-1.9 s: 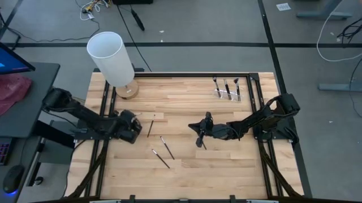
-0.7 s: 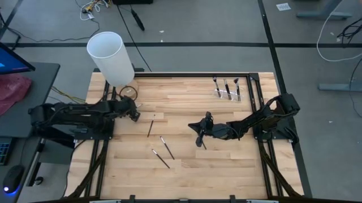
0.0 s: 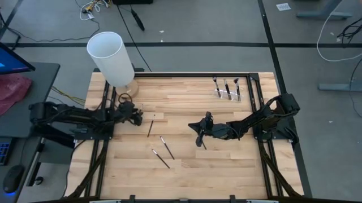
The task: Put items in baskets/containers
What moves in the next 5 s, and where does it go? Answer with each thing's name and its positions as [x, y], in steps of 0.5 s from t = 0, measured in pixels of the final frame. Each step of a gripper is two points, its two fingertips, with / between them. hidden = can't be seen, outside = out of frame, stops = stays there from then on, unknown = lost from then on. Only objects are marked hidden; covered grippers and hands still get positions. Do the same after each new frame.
robot's left gripper: [137, 111]/[142, 114] [135, 112]/[140, 114] [136, 108]/[140, 110] [138, 108]/[142, 110] [137, 108]/[143, 111] [139, 112]/[140, 112] [145, 115]/[145, 115] [148, 112]/[149, 112] [130, 107]/[136, 110] [122, 102]/[130, 105] [127, 105]/[134, 107]

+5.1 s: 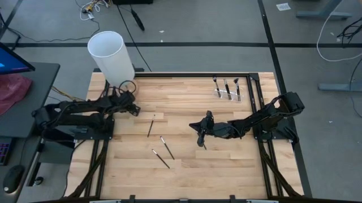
thin black makeup brush: hidden hidden [137, 121] [138, 121] [138, 121] [138, 120] [139, 121] [138, 120] [134, 114] [129, 109] hidden
robot's left gripper: [129, 106]/[135, 109] [136, 112]/[140, 115] [142, 115]/[142, 116] [146, 113]/[146, 113] [144, 113]/[147, 118] [141, 116]/[144, 120] [142, 119]/[142, 119] [145, 120]/[146, 120] [148, 116]/[148, 116] [134, 102]/[139, 105] [124, 100]/[131, 103]

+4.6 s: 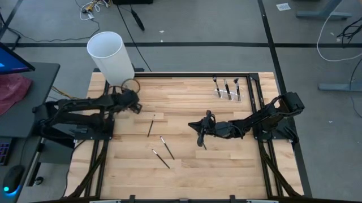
thin black makeup brush: [128, 108] hidden hidden hidden hidden hidden hidden hidden [129, 109] [131, 111] [138, 116]
robot's left gripper: [128, 99]/[135, 103] [124, 100]/[131, 103] [126, 104]/[133, 106] [121, 103]/[128, 104] [121, 105]/[128, 106] [129, 109]/[134, 111] [120, 103]/[126, 105] [121, 102]/[128, 104] [124, 105]/[131, 107] [129, 110]/[135, 112] [139, 118]/[142, 120]

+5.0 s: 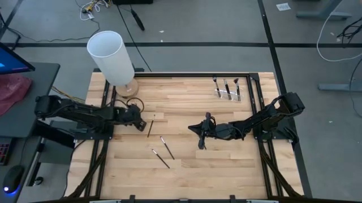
thin black makeup brush: [138, 116] [144, 109] [148, 107] [153, 108] hidden hidden hidden [163, 114] stops
robot's left gripper: [139, 118]/[142, 120] [141, 117]/[141, 117] [142, 106]/[148, 108] [149, 103]/[154, 105] [153, 102]/[158, 104] [158, 108]/[158, 108] [160, 110]/[160, 110] [165, 114]/[165, 115] [166, 111]/[168, 114] [168, 110]/[171, 114] [170, 115]/[171, 117]

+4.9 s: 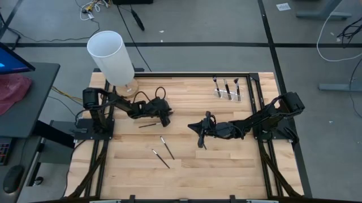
thin black makeup brush: [163, 114] [162, 116] [161, 117] [161, 118] [159, 119] [156, 118] [154, 118] [155, 118] [160, 119] stops
robot's left gripper: [170, 114]/[171, 118] [170, 117]/[170, 117] [171, 116]/[171, 116] [170, 113]/[171, 116] [164, 114]/[166, 117] [164, 114]/[165, 118] [157, 110]/[162, 116] [158, 114]/[160, 118] [161, 120]/[161, 121] [164, 119]/[165, 119] [166, 116]/[166, 116]

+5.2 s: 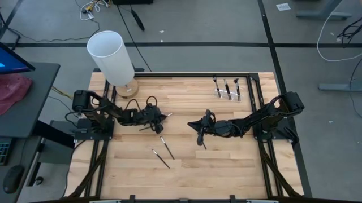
thin black makeup brush: [162, 120] [162, 120] [163, 119] [163, 120] [163, 120] [170, 117] [176, 123] [176, 137] [177, 150] [180, 164] [189, 174]
black brush with silver ferrule: [161, 158] [161, 158] [161, 158] [161, 158] [161, 158] [161, 158] [160, 159] [157, 162] [153, 165] [149, 168] [147, 171]
robot's left gripper: [166, 116]/[166, 117] [165, 116]/[166, 119] [166, 121]/[166, 121] [167, 120]/[167, 121] [169, 117]/[170, 118] [176, 113]/[176, 113] [181, 117]/[181, 117] [181, 118]/[181, 118] [181, 119]/[181, 120] [174, 123]/[174, 123] [166, 133]/[166, 133]
robot's right gripper: [188, 124]/[188, 124] [188, 124]/[188, 123] [187, 125]/[188, 125] [188, 128]/[188, 127] [188, 128]/[188, 127] [187, 129]/[188, 127] [171, 128]/[173, 122] [171, 124]/[172, 121] [171, 129]/[171, 129] [179, 156]/[179, 153] [186, 180]/[183, 173]

